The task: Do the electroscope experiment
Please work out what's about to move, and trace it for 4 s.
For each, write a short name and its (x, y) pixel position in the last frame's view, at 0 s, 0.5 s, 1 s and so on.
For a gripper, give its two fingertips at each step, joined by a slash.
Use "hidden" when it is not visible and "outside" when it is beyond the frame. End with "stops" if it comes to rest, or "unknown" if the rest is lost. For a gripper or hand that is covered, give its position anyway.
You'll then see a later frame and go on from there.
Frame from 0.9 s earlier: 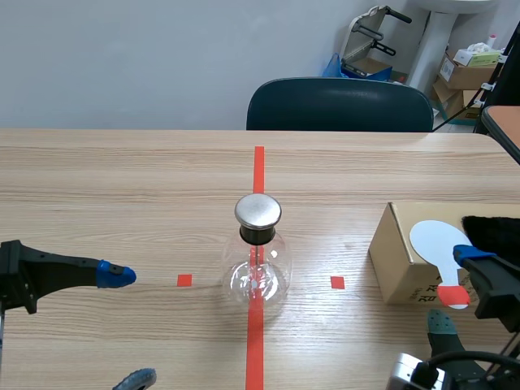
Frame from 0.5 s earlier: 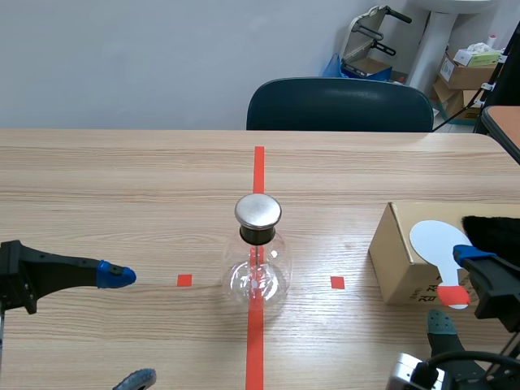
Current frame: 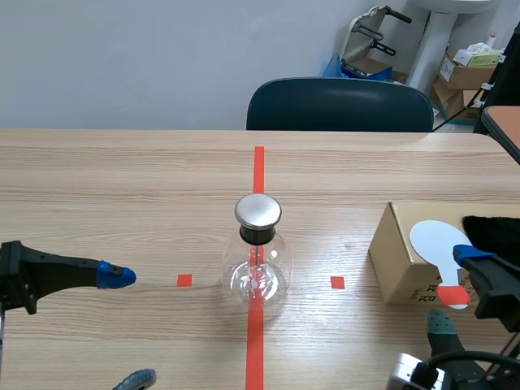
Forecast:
robot's left gripper: (132, 283)/(149, 362) (132, 283)/(149, 362) (132, 285)/(149, 363) (132, 285)/(149, 363) (133, 230)/(163, 289) (97, 176)/(133, 223) (5, 226)/(55, 270) (11, 216)/(66, 267) (28, 199)/(83, 254)
robot's right gripper: (434, 316)/(462, 259) (434, 316)/(462, 259) (434, 316)/(462, 259) (433, 317)/(460, 260) outside (460, 269)/outside (383, 180)/(470, 109) (349, 181)/(432, 112) (349, 180)/(432, 111)

